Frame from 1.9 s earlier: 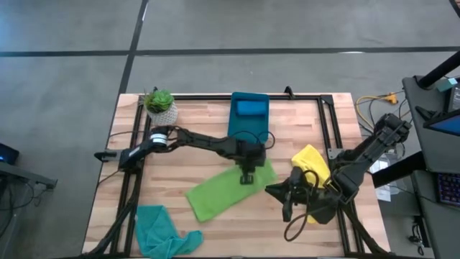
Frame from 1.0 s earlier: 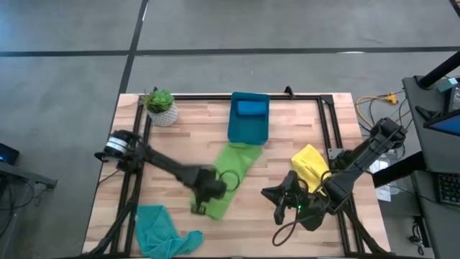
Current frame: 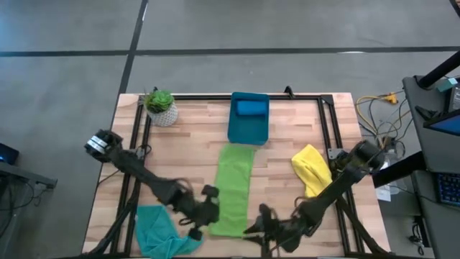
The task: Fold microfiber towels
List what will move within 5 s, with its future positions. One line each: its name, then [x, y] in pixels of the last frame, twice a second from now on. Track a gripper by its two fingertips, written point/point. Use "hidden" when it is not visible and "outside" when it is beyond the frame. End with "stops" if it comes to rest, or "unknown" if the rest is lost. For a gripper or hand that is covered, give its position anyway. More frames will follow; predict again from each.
green microfiber towel: [232, 191] [232, 191] [232, 191] [232, 191] [232, 196] [231, 200] stops
robot's left gripper: [219, 220]/[219, 220] [203, 231]/[201, 234] [211, 224]/[204, 234] [215, 223]/[209, 233] [213, 224]/[213, 225] [212, 232]/[212, 232] [211, 231]/[207, 238] [211, 231]/[204, 244] [210, 232]/[204, 244] [210, 229]/[208, 242] [213, 233]/[212, 243]
robot's right gripper: [243, 238]/[244, 233] [242, 243]/[240, 231] [241, 238]/[239, 229] [241, 239]/[239, 233] [241, 237]/[241, 237] [239, 243]/[239, 243] [235, 240]/[235, 240] [233, 233]/[233, 233] [232, 224]/[232, 224] stops

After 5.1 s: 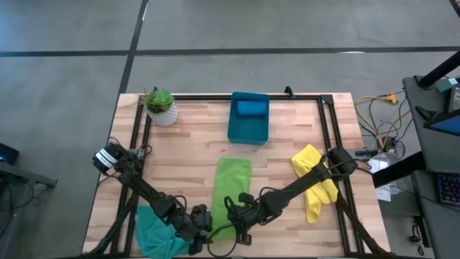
green microfiber towel: [231, 201] [231, 197] [232, 189] [232, 185] [232, 182] [232, 179] [233, 178] [233, 177] [235, 177] [236, 179] [236, 183]
robot's left gripper: [214, 233]/[213, 242] [212, 234]/[212, 234] [223, 199]/[223, 199] [223, 180]/[223, 180] [222, 167]/[222, 167] [221, 162]/[221, 162] [216, 145]/[217, 154] [218, 186]/[213, 193] [220, 193]/[216, 200] [217, 191]/[217, 192] [219, 197]/[219, 197]
robot's right gripper: [234, 223]/[234, 223] [237, 231]/[237, 231] [244, 213]/[244, 213] [247, 185]/[247, 185] [244, 169]/[244, 169] [246, 162]/[246, 162] [246, 161]/[248, 155] [241, 193]/[241, 184] [242, 202]/[243, 193] [247, 198]/[247, 195] [249, 205]/[249, 205]

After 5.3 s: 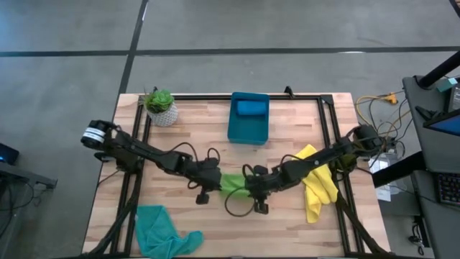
green microfiber towel: [236, 185] [235, 181] [234, 178] [235, 174] stops
robot's left gripper: [222, 189]/[222, 189] [223, 179]/[223, 179] [223, 172]/[223, 172] [221, 159]/[222, 167] [230, 161]/[230, 169] [225, 168]/[225, 175] [227, 162]/[227, 170] [225, 153]/[226, 161] [223, 158]/[225, 165] stops
robot's right gripper: [249, 196]/[249, 195] [250, 183]/[250, 183] [248, 174]/[248, 174] [245, 169]/[247, 163] [238, 178]/[239, 170] [245, 177]/[246, 167] [238, 176]/[240, 165] [236, 184]/[238, 168] [237, 186]/[237, 169] [239, 187]/[237, 171] [240, 183]/[240, 173]

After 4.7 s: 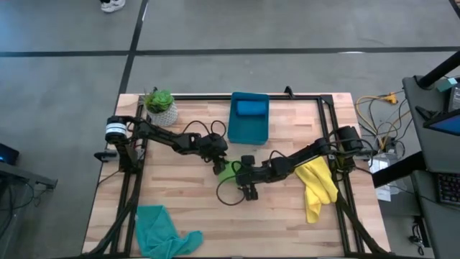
green microfiber towel: [234, 171] [234, 171] [235, 167] [239, 145] [244, 123] [247, 107] [247, 117] [248, 124] stops
robot's left gripper: [224, 160]/[226, 166] [224, 161]/[226, 167] [225, 159]/[227, 165] [219, 141]/[221, 148] [217, 138]/[219, 145] [223, 141]/[226, 148] stops
robot's right gripper: [239, 185]/[238, 171] [240, 180]/[240, 173] [239, 173]/[239, 172] [234, 161]/[235, 160] [245, 118]/[245, 118] [251, 105]/[251, 104] [249, 120]/[249, 120] [251, 127]/[250, 126] [251, 133]/[251, 126] [256, 134]/[256, 127] [261, 121]/[264, 114]

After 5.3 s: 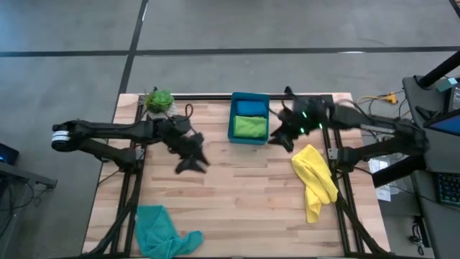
teal microfiber towel: [162, 235] [162, 235] [167, 233] [189, 228] [220, 209] [269, 159] [247, 176] [240, 181] stops
robot's left gripper: [210, 166]/[207, 172] [174, 212]/[169, 220] [189, 232]/[190, 240] [195, 239]/[195, 239] [258, 184]/[258, 184] [240, 170]/[240, 170] [215, 201]/[215, 201] [206, 199]/[206, 199] [203, 197]/[203, 197] [207, 186]/[207, 186] [207, 185]/[207, 185]
robot's right gripper: [268, 142]/[270, 136] [271, 168]/[273, 162] [274, 187]/[274, 179] [284, 203]/[282, 194] [286, 204]/[284, 195] [288, 202]/[287, 193] [268, 186]/[270, 177] [233, 171]/[236, 163] [231, 174]/[231, 173] [237, 166]/[237, 166] [233, 172]/[234, 166]

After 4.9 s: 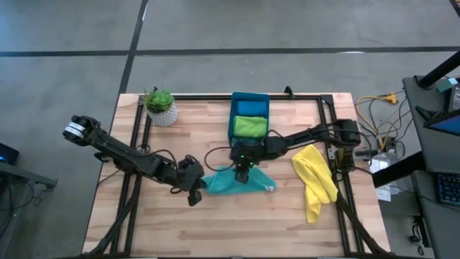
teal microfiber towel: [239, 181] [238, 176] [231, 163] [230, 166] [233, 179] [236, 194] [237, 188] [244, 195] [265, 227] [265, 221] [267, 205]
robot's left gripper: [207, 184]/[207, 184] [207, 184]/[207, 184] [209, 171]/[209, 171] [208, 165]/[208, 165] [214, 169]/[214, 169] [219, 180]/[219, 180] [221, 186]/[221, 186] [207, 197]/[207, 197] [217, 195]/[217, 195] [237, 194]/[237, 194] [266, 205]/[266, 205]
robot's right gripper: [234, 169]/[235, 164] [233, 167]/[233, 167] [237, 151]/[237, 151] [247, 155]/[247, 155] [246, 165]/[246, 165] [251, 197]/[251, 197] [247, 183]/[247, 183] [269, 197]/[269, 197] [271, 202]/[271, 202] [267, 182]/[267, 182] [270, 164]/[270, 164]

